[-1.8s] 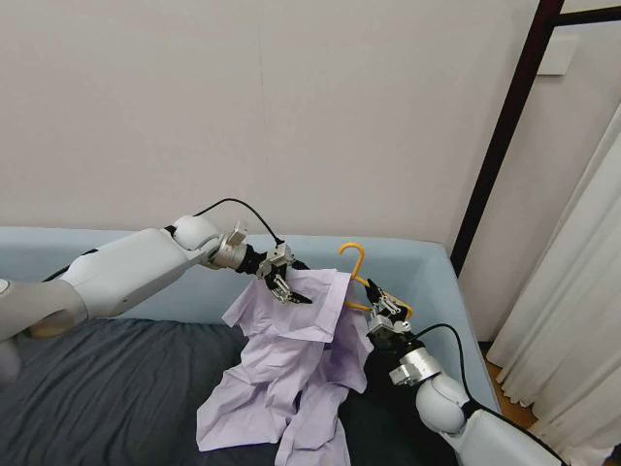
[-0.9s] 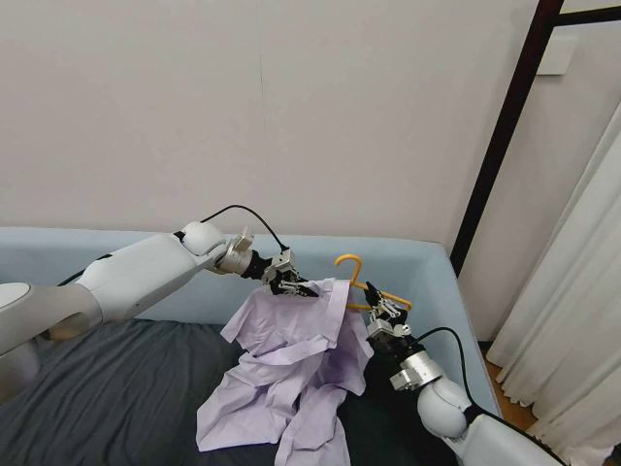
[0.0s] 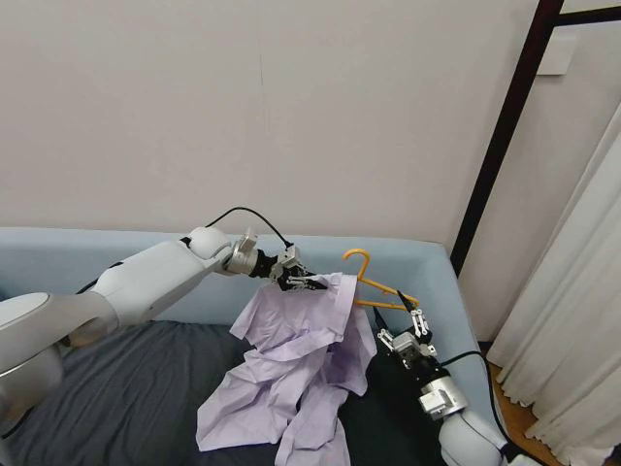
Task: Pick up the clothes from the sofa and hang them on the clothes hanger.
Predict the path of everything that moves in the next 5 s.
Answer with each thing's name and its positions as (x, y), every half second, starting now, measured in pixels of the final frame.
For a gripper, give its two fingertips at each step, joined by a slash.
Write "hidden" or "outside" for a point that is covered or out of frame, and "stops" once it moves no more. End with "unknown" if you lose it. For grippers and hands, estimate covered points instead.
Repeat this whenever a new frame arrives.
lavender shirt: (294, 371) (292, 372) (293, 374) (294, 374) (295, 374) (295, 374) (293, 371) (295, 364) (298, 366) (298, 366) (299, 354)
orange clothes hanger: (354, 288) (348, 290) (352, 293) (355, 294) (357, 295) (357, 295) (347, 289) (344, 279) (328, 295) (314, 298) (309, 278)
robot's left gripper: (323, 285)/(323, 287) (317, 288)/(317, 290) (319, 291)/(319, 293) (323, 294)/(323, 296) (326, 291)/(326, 294) (322, 292)/(323, 295) (311, 288)/(311, 290) (309, 277)/(309, 280) (293, 288)/(293, 291) (282, 291)/(281, 293) (282, 274)/(282, 277)
robot's right gripper: (399, 296)/(377, 310) (402, 365)/(367, 369) (388, 373)/(357, 371) (379, 371)/(354, 370) (366, 372)/(358, 372) (360, 374)/(360, 374) (377, 358)/(376, 358) (389, 336)/(389, 336) (406, 317)/(406, 317) (403, 302)/(402, 302) (396, 286)/(396, 286)

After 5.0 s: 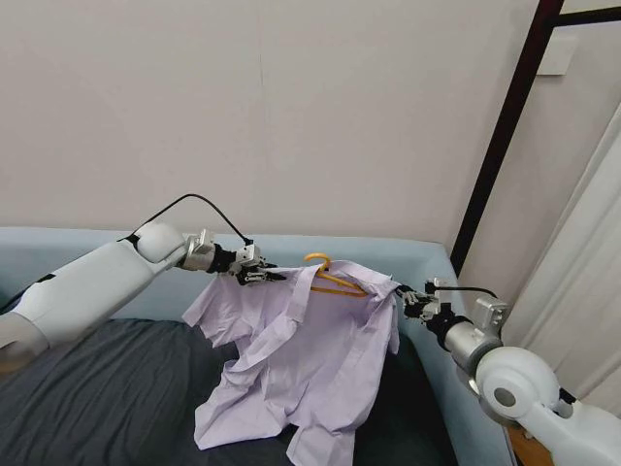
lavender shirt: (299, 354) (320, 338) (340, 322) (357, 308) (355, 305) (361, 306) (362, 307) (350, 310) (337, 313) (337, 320) (357, 332)
orange clothes hanger: (309, 278) (330, 265) (351, 252) (367, 241) (366, 237) (370, 235) (371, 234) (357, 238) (342, 243) (344, 253) (370, 273)
robot's left gripper: (282, 274)/(282, 277) (315, 271)/(315, 274) (337, 261)/(338, 263) (326, 247)/(326, 249) (330, 245)/(331, 247) (339, 250)/(340, 252) (334, 238)/(335, 240) (299, 217)/(300, 219) (268, 232)/(269, 234) (304, 255)/(304, 258) (329, 273)/(329, 276)
robot's right gripper: (396, 286)/(396, 286) (386, 262)/(386, 262) (381, 263)/(381, 264) (385, 262)/(385, 262) (376, 264)/(376, 264) (357, 276)/(356, 276) (366, 283)/(357, 289) (389, 290)/(359, 310) (427, 230)/(389, 253) (436, 237)/(411, 271) (438, 262)/(420, 301)

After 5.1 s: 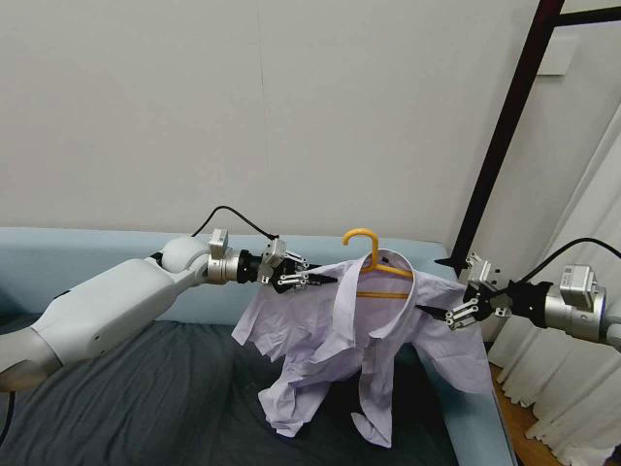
lavender shirt: (359, 334) (367, 346) (374, 353) (374, 352) (377, 347) (387, 337) (396, 328) (402, 323) stops
orange clothes hanger: (374, 277) (386, 294) (390, 300) (389, 299) (392, 291) (401, 276) (410, 261) (414, 252) (411, 255) (408, 258) (407, 259)
robot's left gripper: (333, 277)/(333, 280) (344, 291)/(343, 295) (349, 294)/(348, 297) (347, 296)/(347, 304) (340, 259)/(340, 288) (328, 216)/(335, 254) (315, 216)/(340, 247) (319, 262)/(354, 288) (325, 272)/(357, 289) (348, 268)/(379, 283) (366, 263)/(376, 268)
robot's right gripper: (436, 266)/(419, 306) (421, 287)/(412, 312) (411, 309)/(410, 311) (409, 309)/(408, 311) (407, 311)/(407, 312) (425, 299)/(424, 300) (436, 279)/(435, 280) (433, 278)/(432, 278) (427, 282)/(426, 282) (420, 284)/(419, 284) (421, 284)/(420, 284)

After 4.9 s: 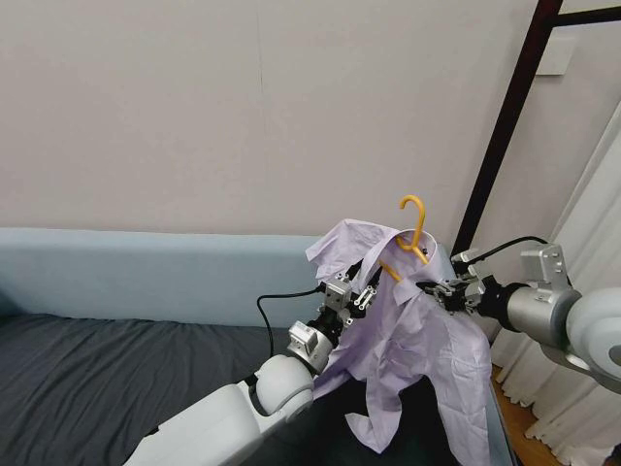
lavender shirt: (402, 328) (402, 327) (408, 315) (416, 319) (425, 322) (455, 314) (497, 292) (524, 272) (525, 287) (545, 260) (586, 221)
orange clothes hanger: (407, 259) (408, 257) (418, 238) (421, 241) (438, 240) (477, 219) (530, 183) (585, 166) (593, 194) hidden hidden
robot's left gripper: (362, 264)/(378, 271) (375, 255)/(375, 255) (394, 230)/(395, 230) (371, 242)/(387, 248) (329, 275)/(365, 291) (253, 323)/(296, 330) (220, 359)/(267, 360) (219, 375)/(266, 374) (228, 384)/(274, 382) (240, 386)/(286, 387) (249, 389)/(294, 391)
robot's right gripper: (421, 284)/(420, 284) (419, 285)/(418, 285) (431, 264)/(430, 264) (435, 267)/(434, 267) (446, 262)/(445, 263) (492, 245)/(490, 245) (537, 212)/(536, 212) (589, 199)/(588, 199) (602, 229)/(601, 229) outside outside

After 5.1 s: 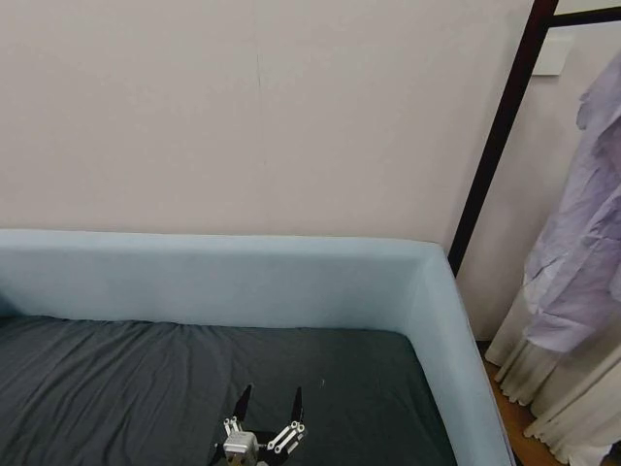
lavender shirt: (597, 214) (567, 174) (545, 178) (543, 173) (540, 168) (535, 171) (525, 177) (519, 183) stops
orange clothes hanger: hidden (605, 91) (601, 78) (589, 66) (577, 53) (576, 54) (569, 58) (566, 63) (568, 65) (571, 67) (574, 69)
robot's right gripper: outside (610, 118)/(609, 119) (608, 94)/(606, 95) (595, 78)/(593, 79) (584, 69)/(583, 69) (583, 74)/(581, 74) (563, 87)/(562, 87) (565, 89)/(564, 89) (553, 94)/(552, 94) (564, 91)/(544, 90) (563, 80)/(515, 80)

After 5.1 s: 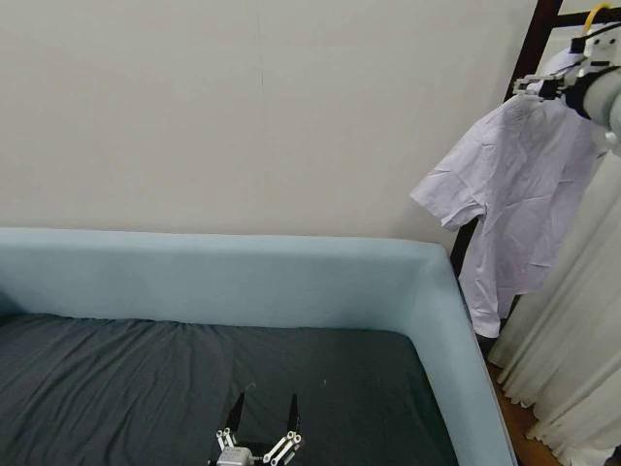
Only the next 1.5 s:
robot's left gripper: (245, 399)/(292, 400) (238, 395)/(285, 396) (229, 399)/(278, 400) (191, 394)/(240, 395)
robot's right gripper: (574, 81)/(521, 81) (583, 122)/(527, 130) (598, 278)/(543, 276) (615, 380)/(553, 372)

